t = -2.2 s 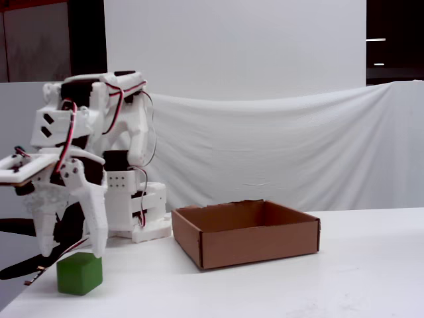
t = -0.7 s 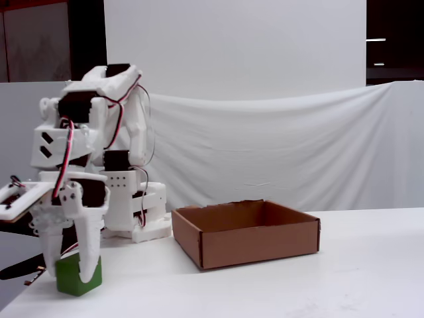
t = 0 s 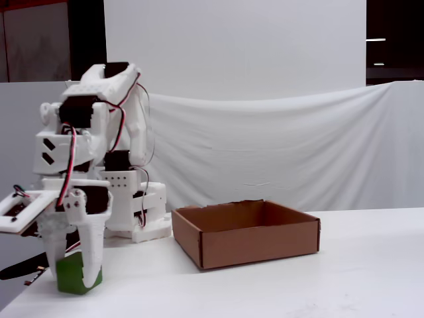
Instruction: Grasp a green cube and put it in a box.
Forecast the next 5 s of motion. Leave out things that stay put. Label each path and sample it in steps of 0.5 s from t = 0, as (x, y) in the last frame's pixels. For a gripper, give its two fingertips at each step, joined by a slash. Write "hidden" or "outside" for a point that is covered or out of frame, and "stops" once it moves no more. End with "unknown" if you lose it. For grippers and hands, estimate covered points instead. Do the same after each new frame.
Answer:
green cube: (79, 272) (76, 242) (133, 209) (195, 182) (244, 182) (254, 209) (241, 226) (236, 230) stops
white robot gripper: (56, 279)/(89, 287) (51, 244)/(85, 255) (111, 212)/(151, 218) (176, 190)/(217, 189) (231, 195)/(264, 189) (242, 220)/(270, 215) (231, 238)/(261, 231) (227, 223)/(265, 216) (177, 191)/(227, 178) (105, 196)/(147, 187) (56, 224)/(80, 227)

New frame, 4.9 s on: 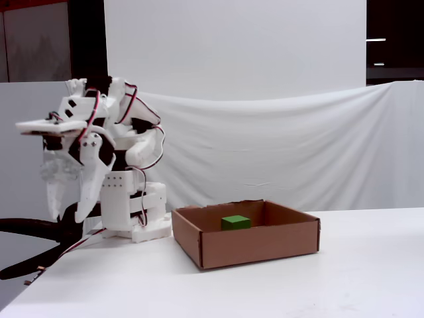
white robot gripper: (54, 220)/(78, 222) (64, 242)/(87, 247) (64, 244)/(86, 248) (64, 244)/(89, 249) (64, 244)/(92, 249) (64, 244)/(96, 250) stops

